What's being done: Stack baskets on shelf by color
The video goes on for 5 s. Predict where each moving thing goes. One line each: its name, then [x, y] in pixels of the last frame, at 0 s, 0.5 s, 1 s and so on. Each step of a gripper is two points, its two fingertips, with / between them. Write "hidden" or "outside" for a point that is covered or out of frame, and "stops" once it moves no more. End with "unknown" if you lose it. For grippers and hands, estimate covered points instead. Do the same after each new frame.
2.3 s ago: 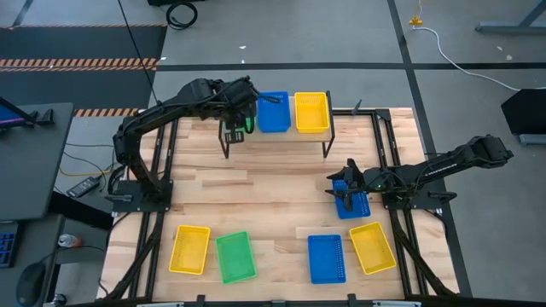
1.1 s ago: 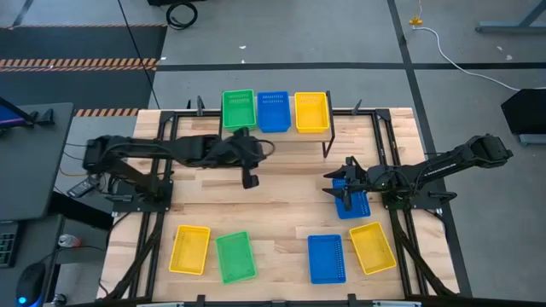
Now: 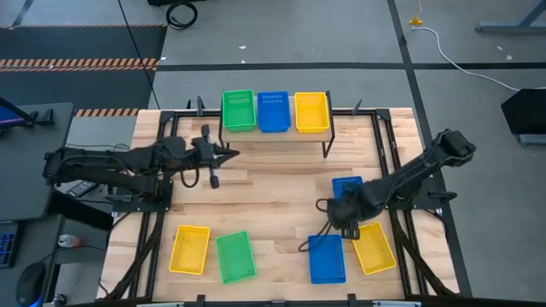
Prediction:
blue plastic basket: [351, 197] [350, 197] [346, 195] [328, 176] [298, 137] [274, 105] [275, 105] [275, 106] [277, 112] stops
robot's right gripper: [343, 222]/[343, 208] [361, 222]/[362, 208] [356, 220]/[356, 215] [326, 203]/[326, 203] [291, 156]/[291, 155] [279, 128]/[279, 127] [279, 127]/[279, 126] [283, 127]/[283, 126] [283, 129]/[283, 124] [281, 131]/[281, 125] [287, 132]/[287, 126]

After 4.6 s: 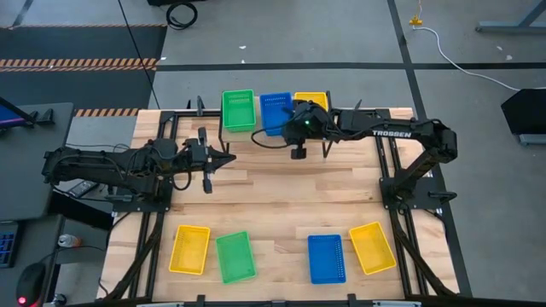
yellow plastic basket: [372, 248] [372, 248] [372, 248] [372, 248] [372, 248] [372, 248] [372, 248] [372, 248] [372, 248] [368, 243] [363, 231]
robot's right gripper: [281, 133]/[281, 127] [286, 133]/[287, 127] [279, 134]/[279, 128] [275, 131]/[276, 125] [277, 135]/[278, 128] [315, 185]/[315, 179] [350, 227]/[351, 221] [368, 267]/[368, 255] [378, 275]/[378, 262] [385, 268]/[385, 259] [374, 255]/[374, 254]

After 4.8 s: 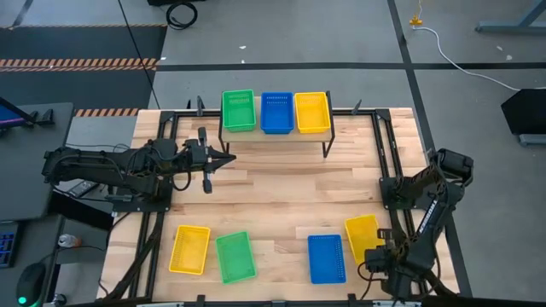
yellow plastic basket: [366, 240] [356, 213] [338, 180] [324, 140] [314, 112] [311, 105] [313, 105] [314, 108] [315, 114] stops
robot's right gripper: [378, 261]/[378, 257] [366, 239]/[366, 238] [348, 200]/[348, 199] [333, 164]/[333, 163] [319, 132]/[319, 131] [320, 122]/[320, 122] [321, 123]/[321, 122] [324, 126]/[324, 124] [322, 128]/[323, 125] [321, 132]/[322, 124] [318, 159]/[318, 152]

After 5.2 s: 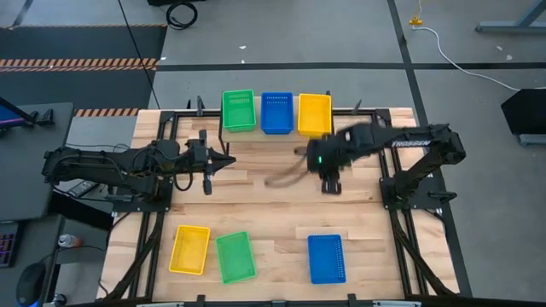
blue plastic basket: [327, 258] [327, 258] [327, 258] [327, 258] [324, 225] [318, 207] [315, 200] [315, 200] [315, 200] [314, 199] [296, 188]
robot's right gripper: [320, 176]/[320, 168] [331, 223]/[330, 215] [328, 243]/[327, 235] [330, 252]/[329, 244] [314, 216]/[315, 208] [314, 188]/[316, 181] [322, 223]/[321, 215] [329, 223]/[328, 212] [331, 221]/[330, 212] [322, 219]/[322, 219] [304, 207]/[304, 207]

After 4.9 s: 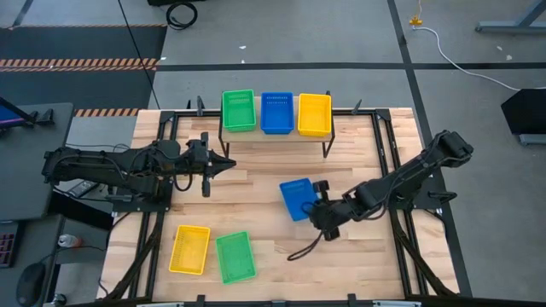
blue plastic basket: [300, 199] [280, 147] [280, 114] [282, 105] [282, 107] [282, 109] [282, 111] stops
robot's left gripper: [236, 162]/[236, 164] [236, 162]/[236, 164] [236, 162]/[237, 164] [236, 162]/[237, 164] [236, 162]/[237, 164] [236, 162]/[237, 164] [236, 162]/[237, 164] [236, 162]/[237, 164] [236, 162]/[237, 164] [236, 163]/[237, 165] [234, 190]/[234, 192]
robot's right gripper: [309, 212]/[309, 211] [286, 167]/[286, 166] [284, 128]/[284, 128] [285, 120]/[285, 119] [285, 122]/[286, 120] [285, 122]/[286, 119] [278, 135]/[280, 128] [277, 134]/[278, 128] [277, 134]/[278, 127] [277, 149]/[278, 142] [305, 204]/[305, 198]

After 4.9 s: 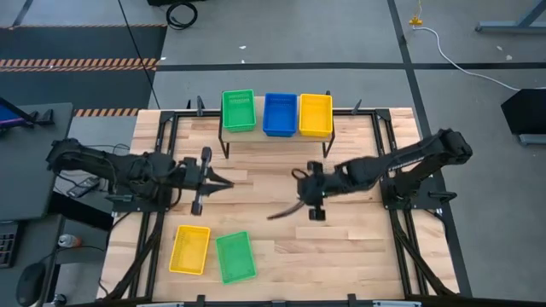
green plastic basket: [235, 257] [235, 257] [235, 257] [234, 253] [231, 247] [230, 246] [232, 232] [242, 189] [246, 135] [235, 102] [236, 104]
robot's left gripper: [234, 182]/[234, 184] [247, 218]/[247, 220] [255, 259]/[256, 266] [244, 283]/[247, 293] [242, 280]/[245, 292] [227, 264]/[230, 276] [231, 253]/[232, 256] [241, 214]/[241, 214] [248, 162]/[248, 162] [237, 126]/[237, 126] [238, 118]/[238, 118]
robot's right gripper: [299, 199]/[299, 192] [312, 208]/[312, 201] [319, 209]/[319, 203] [325, 206]/[324, 200] [324, 207]/[324, 201] [325, 210]/[325, 204] [325, 210]/[325, 204] [325, 210]/[325, 204] [315, 199]/[315, 193] [308, 187]/[308, 181] [309, 186]/[309, 180]

